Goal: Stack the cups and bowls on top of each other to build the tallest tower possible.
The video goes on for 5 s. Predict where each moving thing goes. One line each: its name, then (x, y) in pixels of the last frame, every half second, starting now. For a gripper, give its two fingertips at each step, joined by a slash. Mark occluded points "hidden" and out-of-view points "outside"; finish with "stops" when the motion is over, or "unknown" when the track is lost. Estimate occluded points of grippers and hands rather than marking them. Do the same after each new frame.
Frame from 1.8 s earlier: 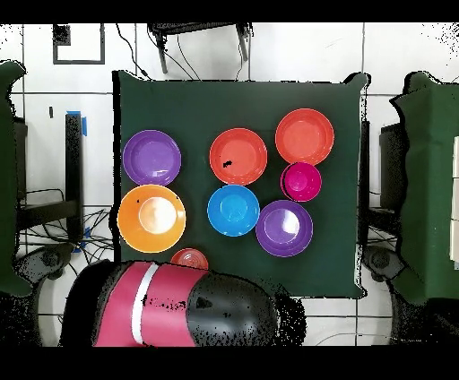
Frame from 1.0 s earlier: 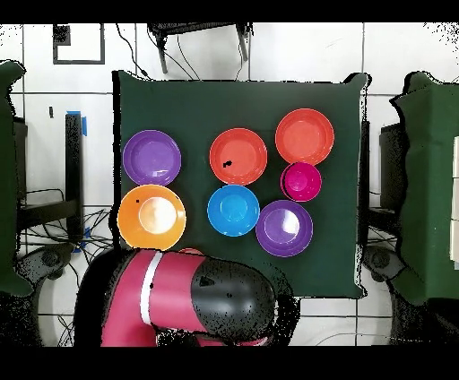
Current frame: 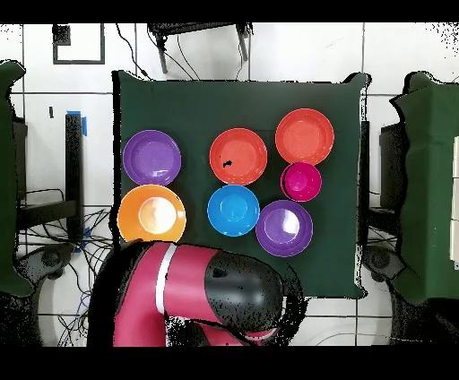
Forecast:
small translucent orange bowl: hidden hidden hidden hidden (201, 261) (207, 260) (210, 259) (213, 255) (219, 252) (222, 253) (228, 249)
gripper: (203, 270)/(215, 271) (205, 270)/(216, 270) (211, 270)/(211, 270) (212, 265)/(212, 265) (219, 255)/(219, 255) (228, 256)/(228, 256) (232, 254)/(232, 254) (237, 249)/(237, 249) (241, 243)/(241, 243) (243, 245)/(243, 245) (251, 242)/(251, 242)

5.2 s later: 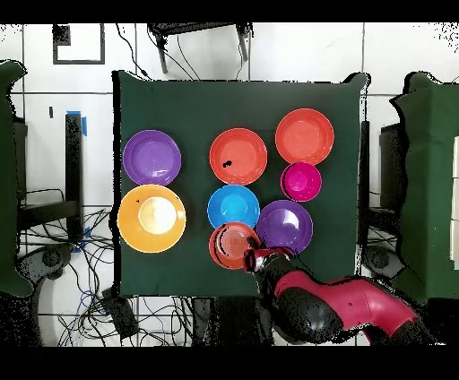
small translucent orange bowl: (232, 245) (239, 237) (252, 240) (264, 243) (270, 241) (274, 233) (281, 222) (288, 213) (294, 204) stops
gripper: (256, 236)/(256, 236) (261, 228)/(261, 228) (272, 231)/(272, 231) (285, 238)/(285, 238) (287, 233)/(287, 233) (292, 223)/(292, 223) (299, 212)/(299, 212) (307, 202)/(307, 202) (313, 193)/(313, 193) stops

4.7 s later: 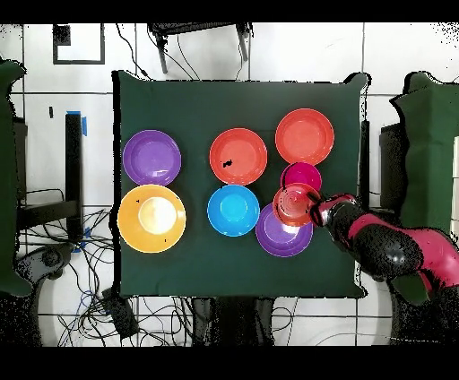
small translucent orange bowl: (296, 204) (296, 200) (299, 195) (299, 193) (297, 190) (295, 186) stops
gripper: (313, 192)/(313, 192) (313, 188)/(313, 188) (317, 183)/(317, 183) (317, 182)/(317, 182) (313, 177)/(313, 177) (311, 173)/(311, 173) stops

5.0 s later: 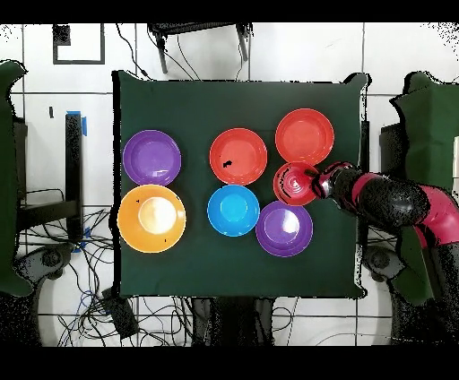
small translucent orange bowl: (296, 184) (297, 183) (297, 179) (295, 178) (294, 178) (296, 176) (300, 173) (303, 172) (304, 172) (307, 173) (311, 175)
gripper: (310, 170)/(310, 170) (311, 169)/(311, 169) (313, 166)/(313, 166) (309, 164)/(309, 164) (307, 164)/(307, 164) (309, 161)/(309, 161) (314, 158)/(314, 158) (316, 157)/(316, 157) (316, 158)/(316, 158) (318, 158)/(318, 158) (324, 160)/(324, 160)

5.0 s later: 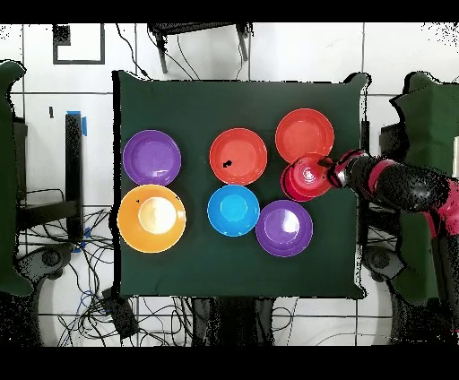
small translucent orange bowl: (311, 175) (315, 177) (314, 181) (310, 186) (307, 189) (305, 191) stops
gripper: (325, 161)/(325, 161) (328, 163)/(328, 163) (326, 169)/(326, 169) (321, 174)/(321, 174) (320, 175)/(320, 175) (318, 176)/(318, 176) stops

